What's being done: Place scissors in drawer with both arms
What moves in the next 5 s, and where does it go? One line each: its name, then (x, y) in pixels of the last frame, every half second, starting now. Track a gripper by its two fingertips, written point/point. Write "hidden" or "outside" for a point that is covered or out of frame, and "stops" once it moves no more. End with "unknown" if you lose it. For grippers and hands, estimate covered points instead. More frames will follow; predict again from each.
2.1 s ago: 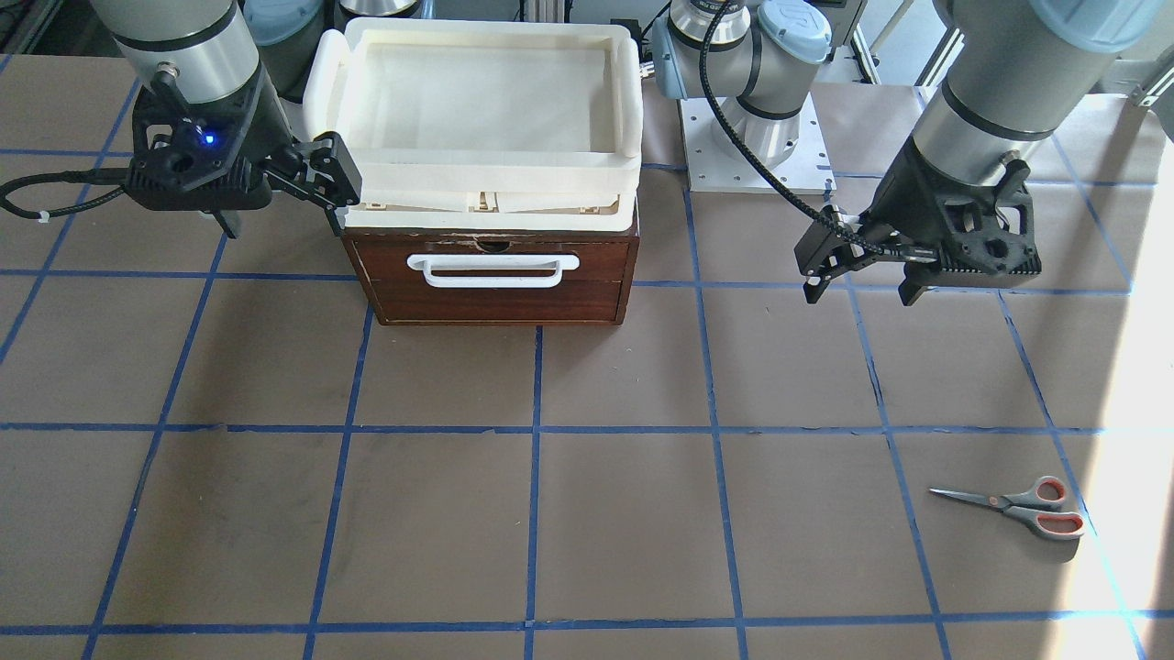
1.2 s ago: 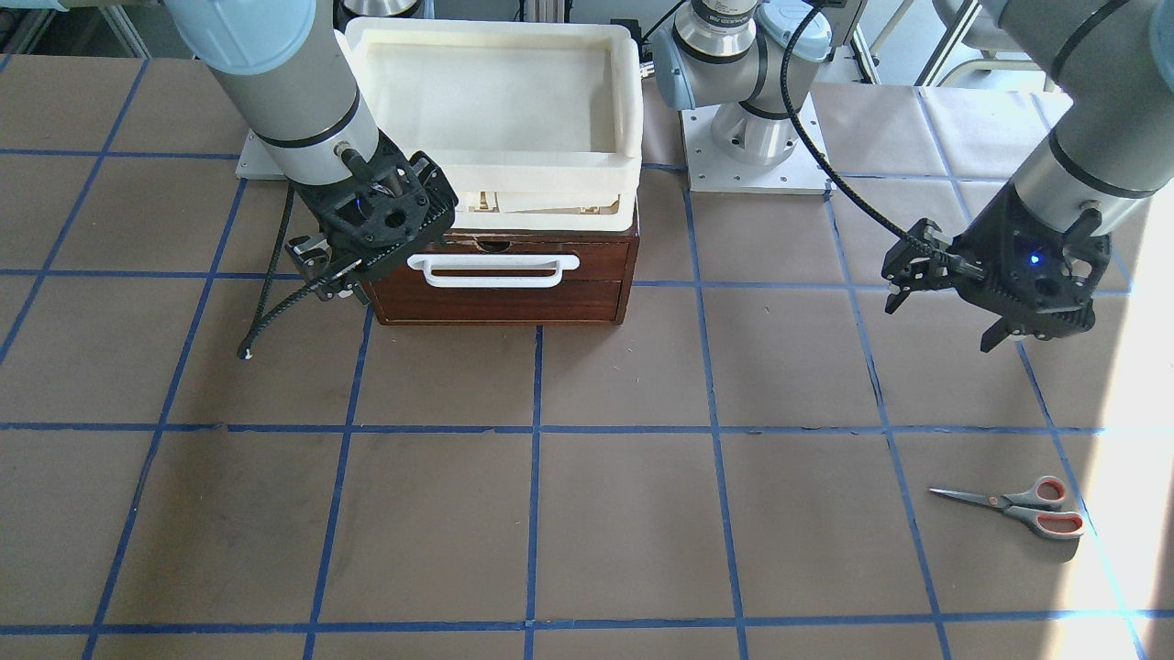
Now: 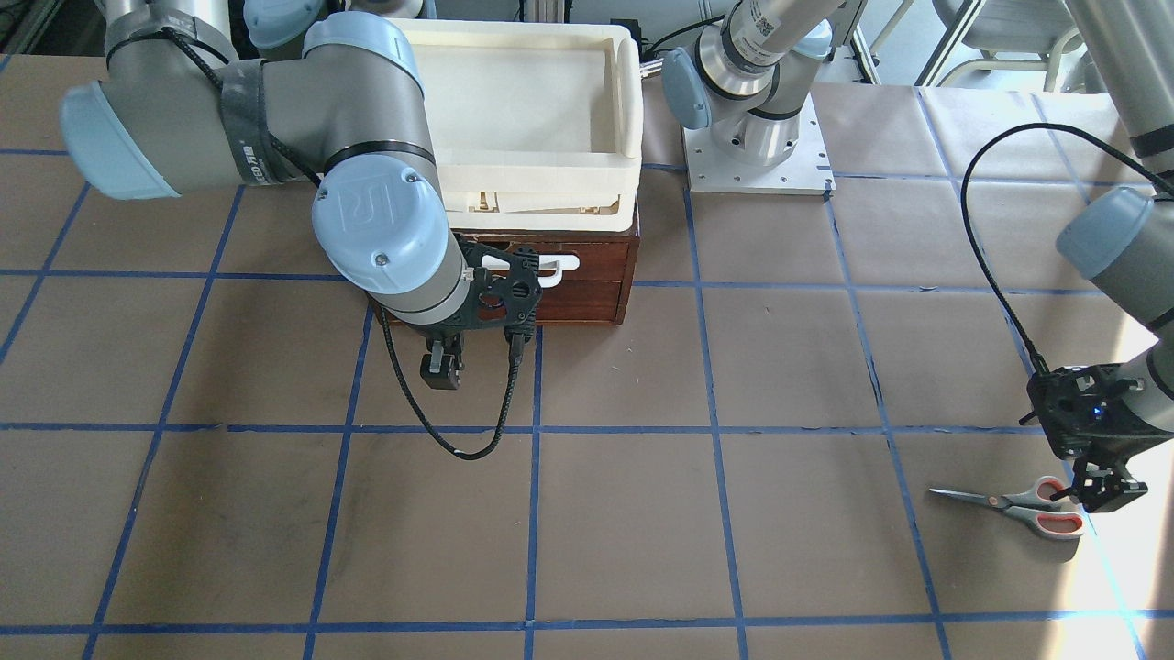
scissors with orange-grey handles: (1024, 508) (1024, 508) (1024, 508) (1024, 508) (1024, 507) (1027, 503) (1033, 494) (1012, 467) (971, 436) (913, 418) (853, 401)
wooden drawer with white handle: (492, 268) (492, 268) (492, 268) (492, 268) (492, 268) (492, 269) (492, 275) (492, 287) (492, 300) (493, 311) (495, 318)
robot's left gripper: (1052, 496)/(1023, 426) (1023, 522)/(1010, 457) (1021, 535)/(1008, 473) (1014, 535)/(1002, 477) (1010, 526)/(1003, 485) (1012, 517)/(1008, 494) (1020, 512)/(1015, 488) (1009, 477)/(1005, 451) (955, 454)/(952, 427) (897, 437)/(895, 410) (835, 417)/(835, 391)
robot's right gripper: (463, 285)/(455, 360) (486, 279)/(486, 349) (490, 277)/(490, 337) (489, 273)/(490, 329) (492, 268)/(493, 324) (491, 272)/(492, 317) (483, 291)/(484, 311) (486, 321)/(487, 337) (489, 354)/(490, 376) (488, 380)/(490, 412) (491, 391)/(493, 433)

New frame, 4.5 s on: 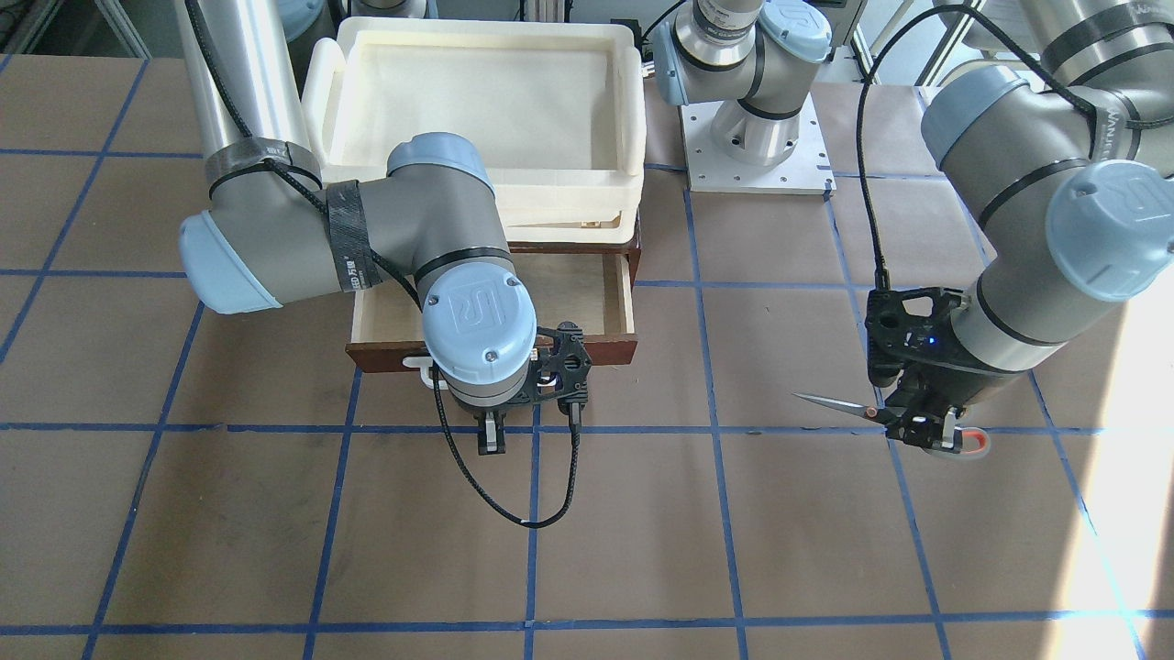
scissors with orange-grey handles: (908, 416) (848, 400) (825, 386) (814, 379) (808, 374) (780, 363) (695, 335) (616, 310) (584, 308) (557, 307) (553, 313)
robot's left gripper: (892, 435)/(891, 408) (831, 416)/(831, 389) (807, 400)/(808, 373) (794, 390)/(795, 364) (790, 389)/(792, 363) (785, 379)/(787, 353) (705, 351)/(708, 326) (600, 319)/(605, 295) (558, 309)/(564, 286) (545, 319)/(552, 296) (543, 324)/(548, 301)
robot's right gripper: (489, 380)/(490, 416) (491, 392)/(493, 434) (492, 409)/(494, 459) (490, 416)/(492, 476) (489, 419)/(491, 486) (453, 392)/(443, 476) (348, 307)/(287, 385) (287, 231)/(181, 273) (294, 203)/(181, 214) (309, 202)/(201, 205) (312, 201)/(205, 201)

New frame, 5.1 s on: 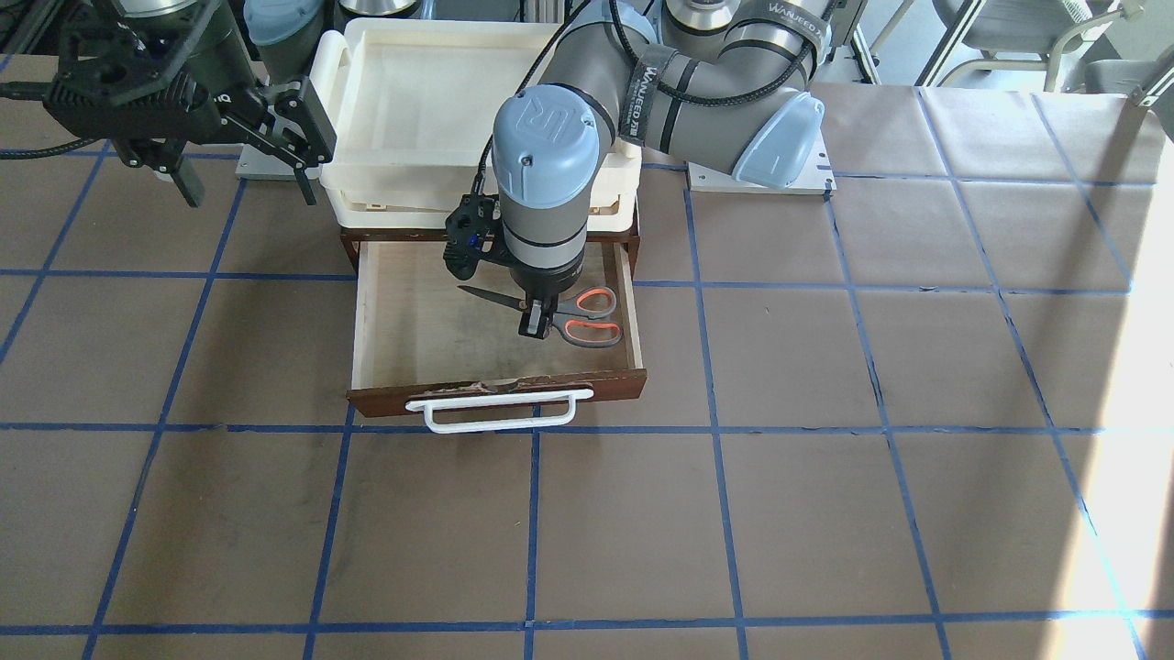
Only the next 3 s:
robot's left gripper: (542, 323)/(547, 301) (530, 327)/(539, 288) (531, 323)/(536, 264) (580, 304)/(540, 247) (717, 303)/(632, 263) (832, 300)/(740, 286) (872, 279)/(780, 271)

